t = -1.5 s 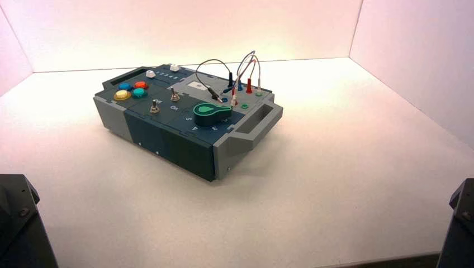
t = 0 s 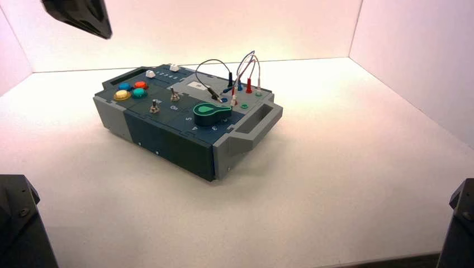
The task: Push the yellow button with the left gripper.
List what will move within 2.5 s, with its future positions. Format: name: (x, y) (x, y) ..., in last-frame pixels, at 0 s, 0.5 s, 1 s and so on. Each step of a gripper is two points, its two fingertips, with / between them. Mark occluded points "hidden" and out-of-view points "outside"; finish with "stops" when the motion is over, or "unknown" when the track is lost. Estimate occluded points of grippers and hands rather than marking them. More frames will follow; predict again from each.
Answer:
robot's left gripper: (105, 31)/(105, 31) (115, 66)/(115, 66) (120, 74)/(121, 74) (125, 81)/(125, 81) (116, 82)/(116, 82) (117, 88)/(117, 88)

